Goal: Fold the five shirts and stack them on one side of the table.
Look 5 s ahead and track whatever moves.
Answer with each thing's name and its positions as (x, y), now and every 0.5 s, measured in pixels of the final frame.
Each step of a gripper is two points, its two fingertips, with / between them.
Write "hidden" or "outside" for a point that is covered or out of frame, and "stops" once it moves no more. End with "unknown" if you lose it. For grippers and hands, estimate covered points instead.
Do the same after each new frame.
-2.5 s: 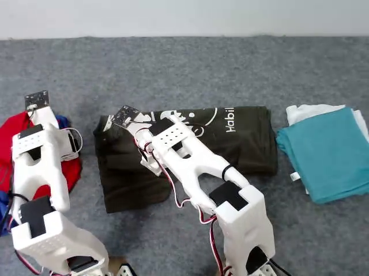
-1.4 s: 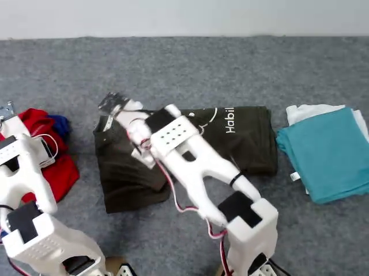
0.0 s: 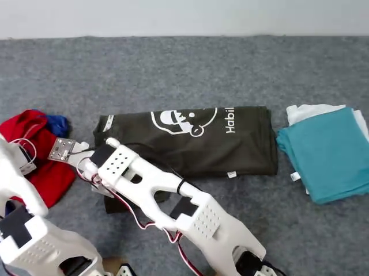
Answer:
right gripper: (104, 181)/(108, 171) (104, 180)/(106, 176) (107, 183)/(109, 179) (111, 186)/(113, 182) (116, 189)/(118, 185) (109, 187)/(111, 183) (111, 181)/(114, 177) (115, 164)/(118, 161) (114, 154)/(118, 150) (117, 172)/(120, 168) (127, 185)/(130, 181)

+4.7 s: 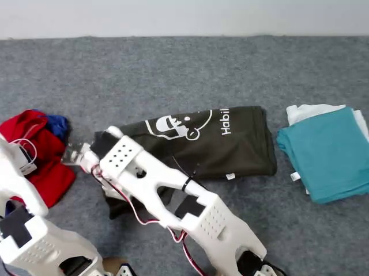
right gripper: (118, 187)/(121, 183) (133, 183)/(135, 179) (133, 186)/(136, 182) (135, 184)/(138, 180) (144, 156)/(147, 153) (152, 147)/(155, 144) (144, 161)/(148, 157) (138, 172)/(141, 168) (146, 158)/(150, 154) (129, 166)/(133, 162) (111, 175)/(115, 170)

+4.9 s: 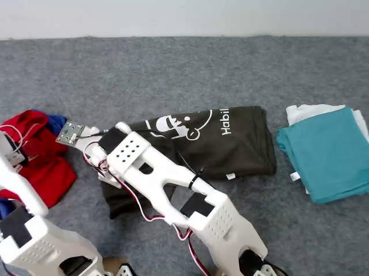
dark olive printed T-shirt: (179, 155) (179, 155) (179, 156) (179, 156) (179, 156) (179, 156) (179, 156) (180, 156) (184, 151) stops
left gripper: (13, 172)/(6, 177) (13, 172)/(6, 177) (13, 172)/(6, 177) (13, 172)/(6, 177) (14, 170)/(7, 175) (15, 168)/(8, 173) (19, 165)/(11, 170) (21, 164)/(12, 168) (21, 164)/(12, 168) (22, 164)/(13, 169) (14, 176)/(8, 180)
right gripper: (111, 174)/(115, 170) (111, 177)/(114, 173) (110, 181)/(113, 177) (110, 184)/(112, 180) (163, 159)/(169, 156) (217, 134)/(226, 132) (251, 122)/(261, 122) (257, 123)/(261, 123) (261, 112)/(265, 112) (254, 111)/(264, 111) (204, 153)/(214, 149)

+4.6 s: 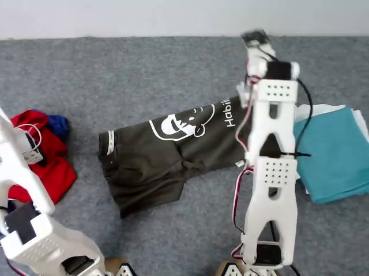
left gripper: (22, 164)/(13, 169) (12, 179)/(6, 183) (5, 195)/(1, 199) (7, 214)/(1, 218) (9, 216)/(2, 220) (9, 216)/(2, 220) (9, 216)/(2, 220) (9, 216)/(2, 220) outside outside outside
right gripper: (251, 112)/(264, 111) (192, 163)/(201, 159) (139, 209)/(145, 200) (115, 223)/(119, 211) (112, 213)/(117, 202) (116, 207)/(121, 197) (118, 204)/(121, 198) (121, 197)/(122, 194) (120, 183)/(122, 179) (119, 172)/(121, 168) (123, 159)/(125, 155)

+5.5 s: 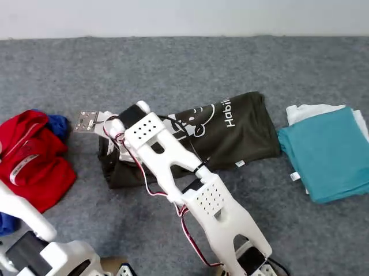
dark olive printed T-shirt: (189, 144) (189, 144) (189, 144) (189, 144) (189, 144) (189, 144) (189, 144) (189, 143) (185, 143) (166, 148) (153, 150)
left gripper: outside outside outside outside outside outside (32, 161)/(22, 164) (31, 163)/(22, 167) (31, 163)/(22, 167) (28, 165)/(18, 169) (18, 170)/(10, 174)
right gripper: (127, 151)/(130, 147) (134, 162)/(138, 157) (141, 173)/(146, 167) (157, 167)/(162, 162) (159, 163)/(164, 158) (218, 121)/(228, 118) (260, 131)/(272, 129) (264, 129)/(268, 128) (251, 129)/(255, 129) (184, 132)/(187, 130) (129, 146)/(132, 143)

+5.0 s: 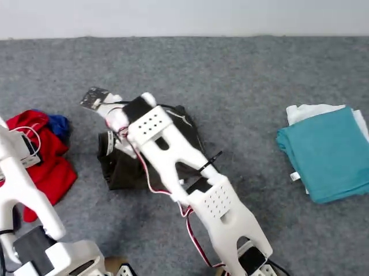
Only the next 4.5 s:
dark olive printed T-shirt: (153, 150) (149, 152) (147, 154) stops
left gripper: (18, 170)/(10, 174) (18, 170)/(10, 174) (5, 183)/(1, 187) stops
right gripper: (129, 146)/(132, 143) (114, 151)/(117, 148) (101, 156)/(105, 151) (131, 150)/(136, 145) (142, 151)/(147, 146) (135, 159)/(139, 155) (117, 173)/(121, 169) (106, 179)/(108, 175) (112, 175)/(116, 171) (113, 181)/(117, 177)

